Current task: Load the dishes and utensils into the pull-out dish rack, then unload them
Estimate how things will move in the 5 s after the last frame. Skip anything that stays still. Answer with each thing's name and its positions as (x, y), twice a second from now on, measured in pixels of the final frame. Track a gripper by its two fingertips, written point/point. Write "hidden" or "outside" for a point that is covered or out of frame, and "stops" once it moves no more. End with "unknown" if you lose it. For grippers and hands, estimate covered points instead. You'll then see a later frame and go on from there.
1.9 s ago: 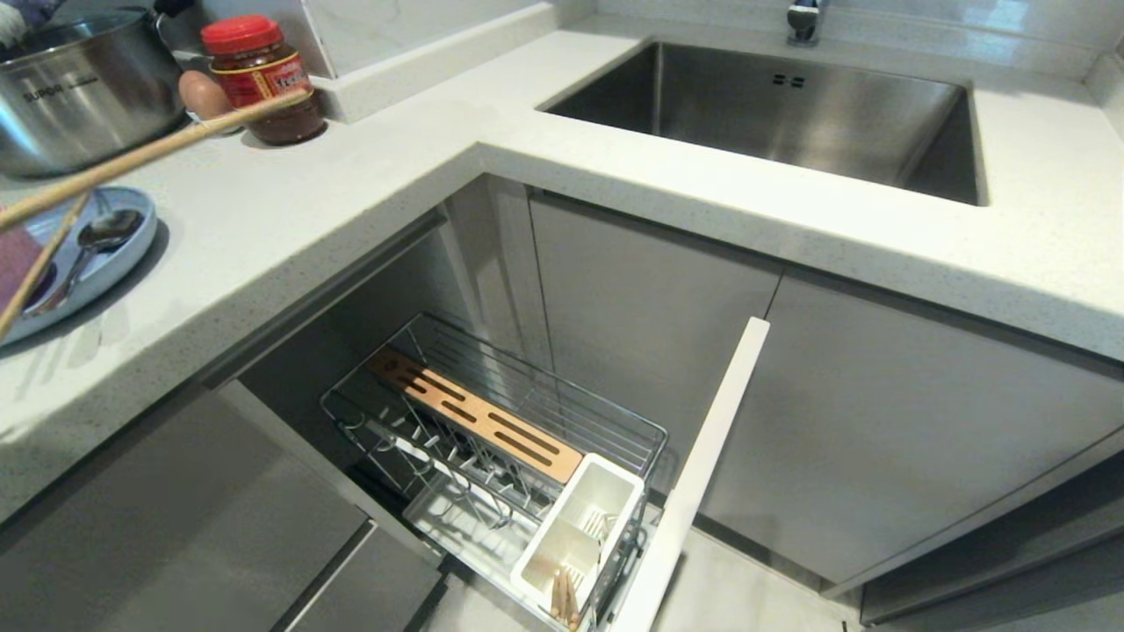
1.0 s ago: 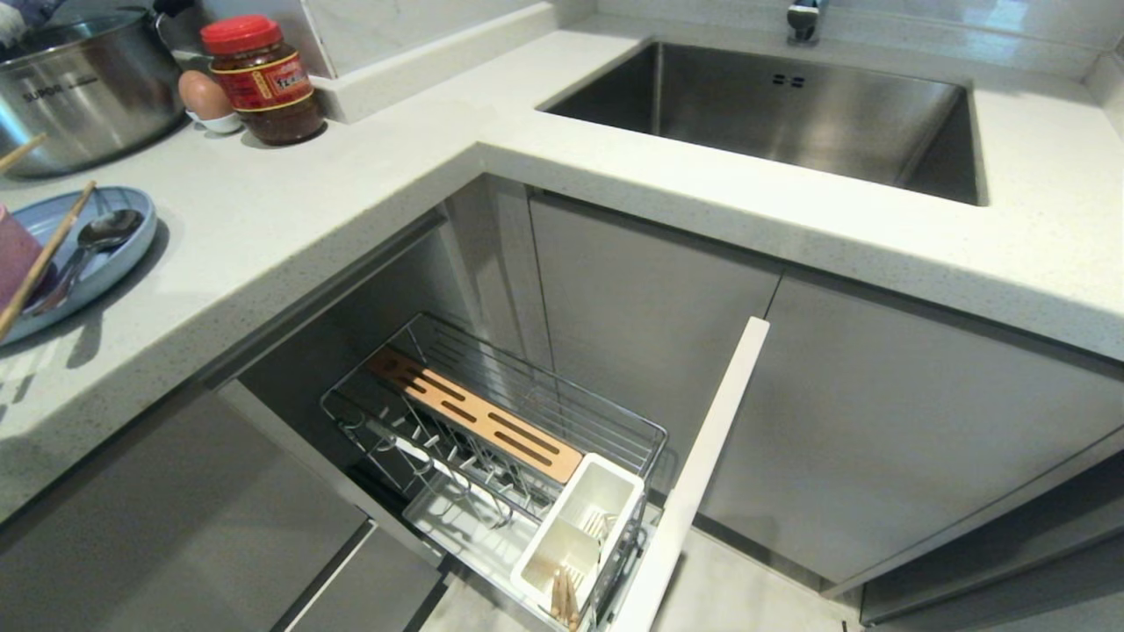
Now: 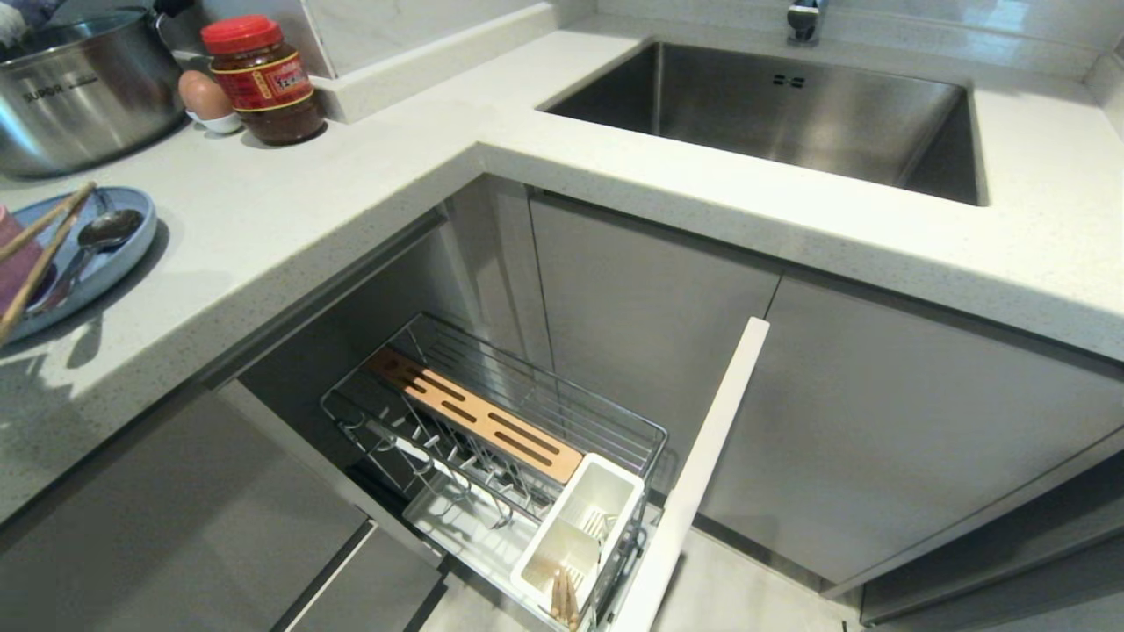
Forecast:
wooden chopstick: (18, 241) (18, 249) (19, 273) (26, 267) stops
robot's left gripper: outside outside outside outside/(2, 340) outside outside outside outside outside outside outside

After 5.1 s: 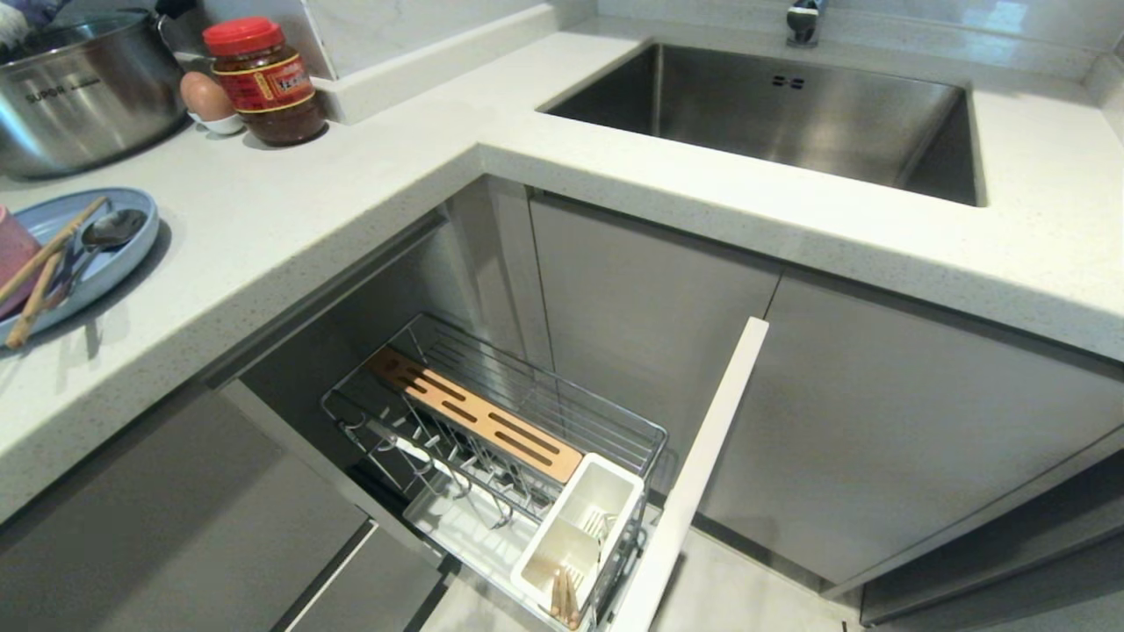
wooden chopstick: (28, 269) (28, 269) (45, 273) (89, 288) (153, 309) (207, 324) (249, 342) (281, 355) stops
wooden chopstick: (47, 276) (47, 276) (65, 280) (111, 292) (180, 308) (233, 321) (274, 338) (302, 350) stops
pull-out dish rack: (532, 470) (532, 470) (532, 474) (533, 486) (538, 503) (543, 518) (545, 531) (548, 541) stops

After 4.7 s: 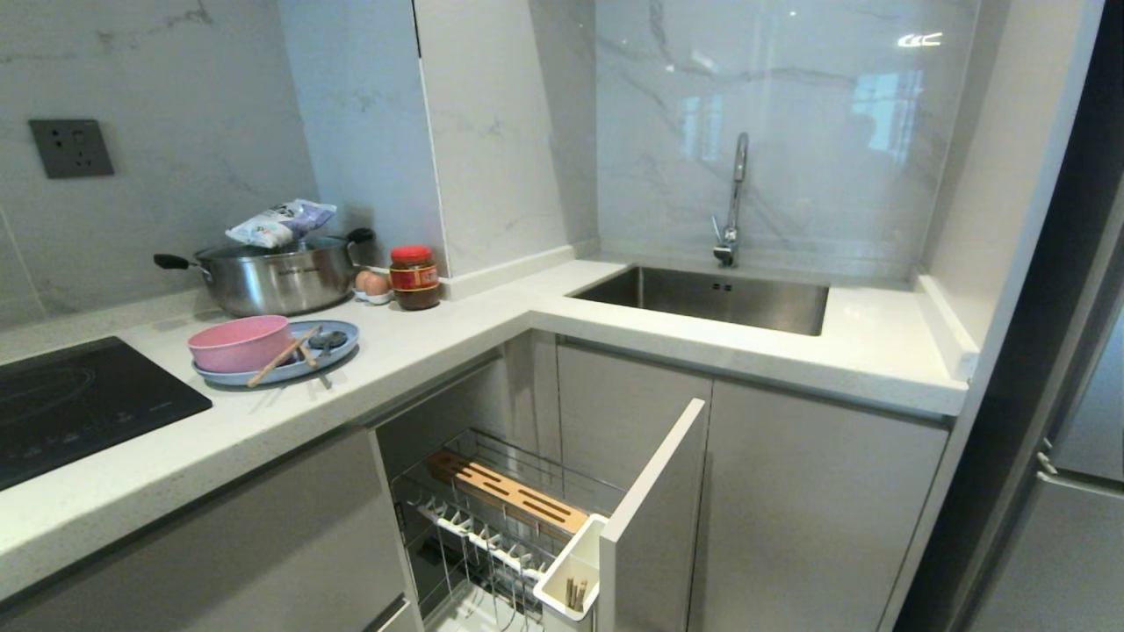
pull-out dish rack: (548, 541) (548, 541) (548, 541) (548, 541) (548, 541) (548, 541) (536, 536) (507, 524) (479, 509) (462, 501) (453, 497)
robot's left gripper: outside outside (495, 255)/(496, 254) (615, 406)/(616, 406) (644, 480)/(646, 480) (648, 507)/(649, 507) (635, 508)/(636, 508) (589, 479)/(590, 479) (522, 448)/(523, 449) (450, 423)/(451, 423) (406, 408)/(407, 408)

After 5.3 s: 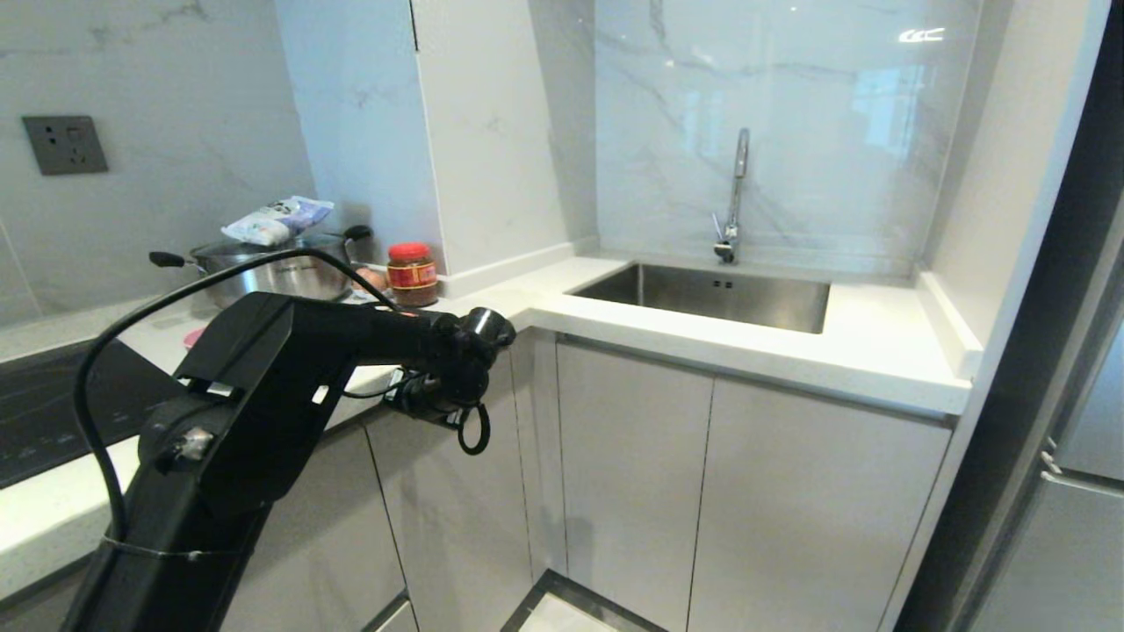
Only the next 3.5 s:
robot's left gripper: (405, 409)/(405, 410) (423, 411)/(424, 412) (440, 370)/(441, 370) (349, 270)/(350, 270) outside outside outside outside

